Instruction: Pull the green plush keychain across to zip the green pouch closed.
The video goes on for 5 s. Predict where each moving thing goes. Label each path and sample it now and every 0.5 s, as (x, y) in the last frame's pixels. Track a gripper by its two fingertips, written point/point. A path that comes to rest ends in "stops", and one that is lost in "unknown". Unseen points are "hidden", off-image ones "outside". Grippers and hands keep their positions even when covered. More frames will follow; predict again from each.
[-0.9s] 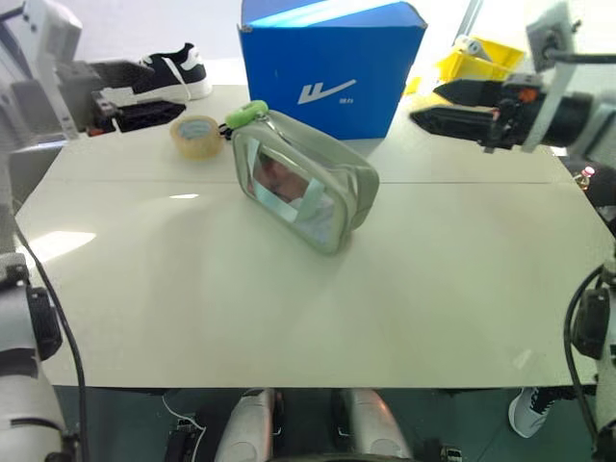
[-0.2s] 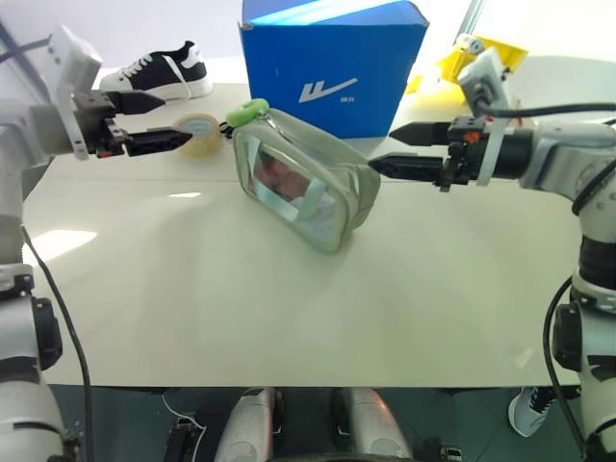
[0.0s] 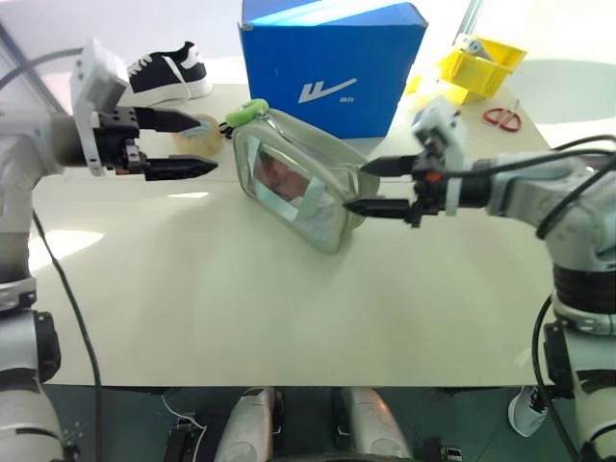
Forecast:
green pouch with clear window: (304, 180) (307, 175) (322, 167) (325, 167) (325, 169) (322, 171) (321, 172) stops
green plush keychain: (246, 114) (248, 113) (253, 125) (256, 127) (258, 128) (254, 133) (253, 135) (252, 136) (251, 136) (262, 122) (292, 132)
left gripper: (218, 165)/(201, 123) (218, 168)/(200, 130) (220, 170)/(202, 132) (223, 175)/(203, 138) (228, 162)/(207, 124) (254, 152)/(234, 126) (267, 148)/(249, 128) (261, 135)/(252, 123) (264, 149)/(248, 130) (268, 135)/(259, 124) (295, 148)/(289, 138)
right gripper: (343, 204)/(359, 168) (347, 195)/(352, 191) (386, 167)/(390, 162) (364, 141)/(375, 116) (339, 150)/(348, 136) (331, 165)/(339, 154) (329, 167)/(336, 156) (327, 167)/(335, 156) (326, 170)/(333, 160) stops

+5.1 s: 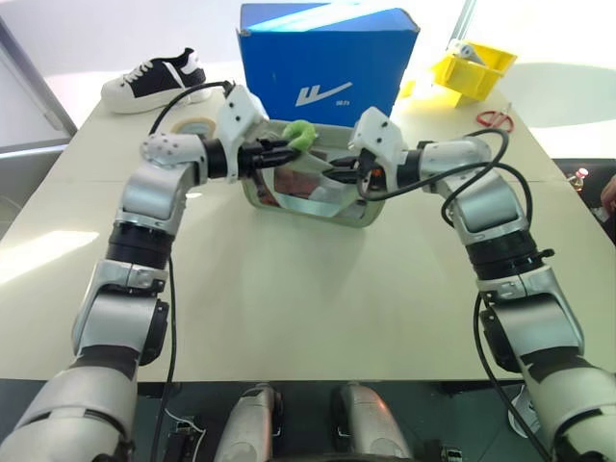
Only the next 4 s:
green pouch with clear window: (316, 173) (315, 173) (316, 173) (317, 173) (318, 172) (319, 172) (322, 171) (324, 170) (329, 173)
green plush keychain: (298, 136) (291, 137) (291, 136) (293, 135) (294, 135) (295, 134) (299, 130) (415, 110) (416, 171)
left gripper: (301, 152)/(295, 142) (272, 134)/(254, 105) (260, 139)/(242, 116) (261, 155)/(251, 143) (263, 164)/(257, 159) (264, 164)/(258, 159) (269, 163)/(263, 159) (269, 166)/(263, 161) (273, 166)/(268, 161)
right gripper: (321, 173)/(328, 163) (321, 172)/(329, 162) (322, 171)/(329, 158) (322, 168)/(329, 151) (317, 146)/(337, 108) (278, 156)/(286, 115) (290, 138)/(296, 130) (404, 118)/(410, 111) (407, 182)/(412, 175)

